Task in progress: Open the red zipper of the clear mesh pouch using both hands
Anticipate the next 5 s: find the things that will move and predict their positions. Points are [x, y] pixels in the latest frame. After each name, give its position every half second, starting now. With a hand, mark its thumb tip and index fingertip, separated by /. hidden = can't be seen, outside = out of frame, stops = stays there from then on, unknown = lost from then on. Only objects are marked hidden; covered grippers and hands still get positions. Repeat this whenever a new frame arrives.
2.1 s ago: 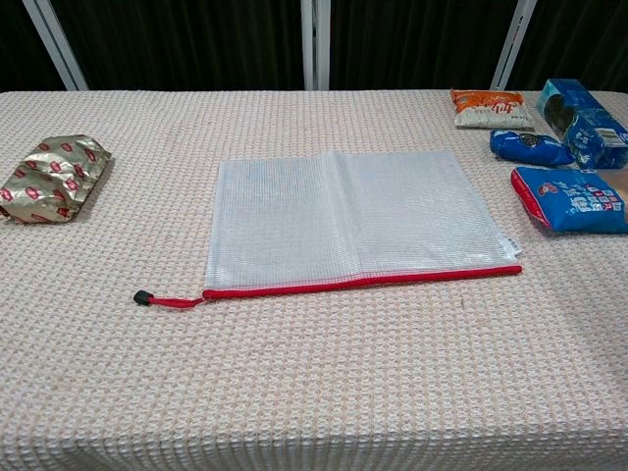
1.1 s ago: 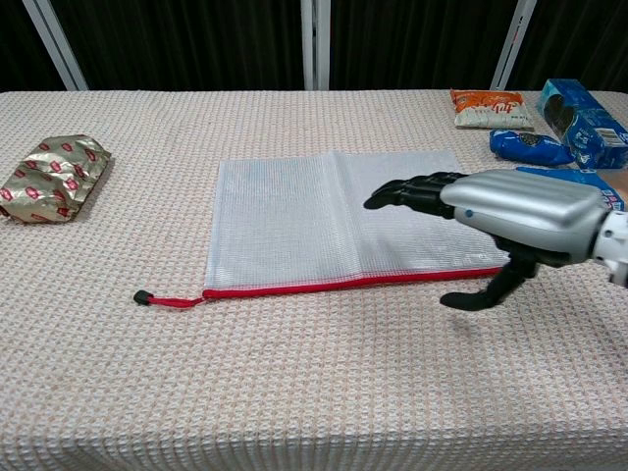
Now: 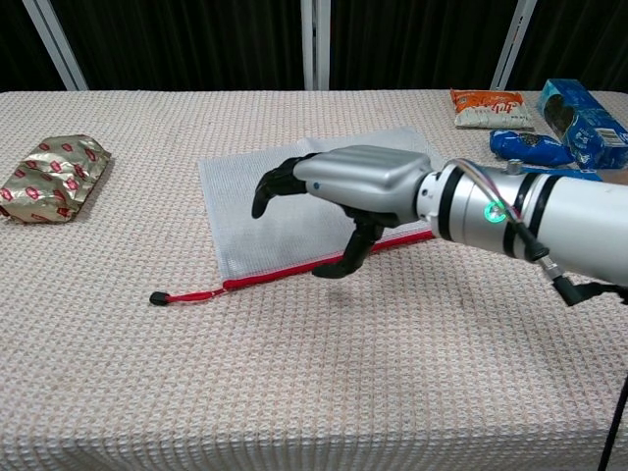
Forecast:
clear mesh pouch with red zipper: [331, 198] [331, 198] [331, 198] [331, 198] [331, 198] [329, 197] [317, 185] [312, 176] [308, 174] stops
left robot hand: outside outside outside outside outside outside [31, 173]/[35, 108] [146, 167]/[162, 101] [193, 180]/[214, 124] [197, 177]/[207, 126] [197, 167]/[203, 125]
right robot hand: [316, 272]/[256, 214] [260, 297]/[214, 257] [219, 313]/[184, 289] [217, 318]/[192, 303] [204, 314]/[192, 308] [193, 271]/[184, 271] [179, 186]/[168, 191] [170, 125]/[157, 129] [162, 115]/[147, 113] [157, 113]/[140, 110] [155, 106]/[138, 103]

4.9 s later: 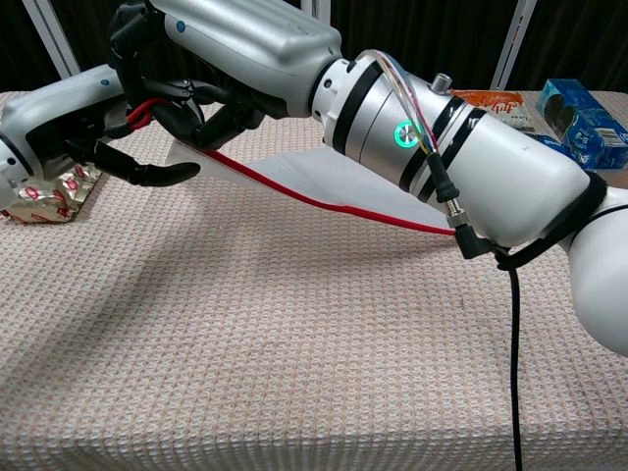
clear mesh pouch with red zipper: [304, 173] [301, 173] [296, 170] [287, 164] [274, 161] [261, 157] [246, 152] [238, 148] [242, 142] [260, 162] [267, 189]
left robot hand: [196, 169]/[204, 126] [198, 163]/[202, 123] [195, 154]/[204, 122] [188, 142]/[200, 119] [180, 129]/[187, 109] [169, 110]/[176, 98] [148, 99]/[155, 92] [125, 103]/[133, 95] [115, 113]/[124, 103] [124, 145]/[144, 129] [65, 194]/[95, 143]
right robot hand: [157, 108]/[140, 106] [147, 101]/[130, 97] [154, 106]/[138, 103] [189, 114]/[174, 115] [225, 120]/[210, 123] [252, 134]/[238, 136] [305, 145]/[291, 148] [391, 155]/[377, 157] [479, 161]/[465, 162] [496, 180]/[480, 173] outside

